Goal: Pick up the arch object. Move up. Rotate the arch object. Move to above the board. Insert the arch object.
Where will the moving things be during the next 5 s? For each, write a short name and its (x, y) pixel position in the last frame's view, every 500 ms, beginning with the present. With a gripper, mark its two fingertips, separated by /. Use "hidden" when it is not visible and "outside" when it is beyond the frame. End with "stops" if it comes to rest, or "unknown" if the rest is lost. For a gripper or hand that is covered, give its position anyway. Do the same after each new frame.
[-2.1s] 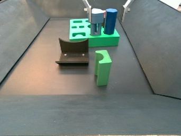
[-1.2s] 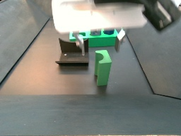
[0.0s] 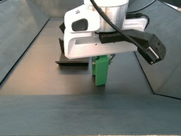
green arch block: (101, 68) (101, 69) (104, 61) (109, 41) (114, 20) (116, 4) (116, 1) (116, 7) (114, 24) (112, 38) (111, 44)
gripper: (96, 70)/(107, 69) (96, 71)/(107, 69) (97, 68)/(108, 66) (101, 51)/(113, 49) (109, 23)/(121, 22) outside outside (112, 9)/(123, 9) (109, 27)/(119, 27) (107, 40)/(117, 40) (101, 44)/(121, 44)

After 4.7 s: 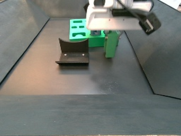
green arch block: (111, 43) (111, 45) (111, 45) (111, 45) (111, 45) (111, 45) (111, 45) (111, 45) (110, 46) (110, 45) (115, 33)
gripper: (107, 45)/(116, 45) (101, 40)/(122, 40) (103, 27)/(125, 27) (103, 26)/(126, 29) (105, 25)/(125, 31) (107, 24)/(123, 32) (110, 23)/(119, 33) (112, 25)/(117, 35) (111, 36)/(115, 47) (111, 43)/(113, 48) (116, 32)/(118, 36)

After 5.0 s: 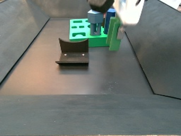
green arch block: (115, 33) (120, 18) hidden hidden hidden hidden hidden hidden hidden hidden hidden
gripper: (116, 32)/(118, 36) (121, 17)/(124, 21) outside/(131, 0) outside outside outside outside outside outside outside outside

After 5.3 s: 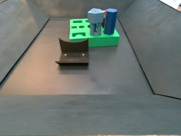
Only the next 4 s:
green arch block: hidden hidden (71, 2) (71, 11) (77, 20) (80, 23) (79, 23) stops
gripper: outside outside outside (65, 10)/(74, 10) (74, 20)/(82, 20) (76, 22)/(84, 22) stops

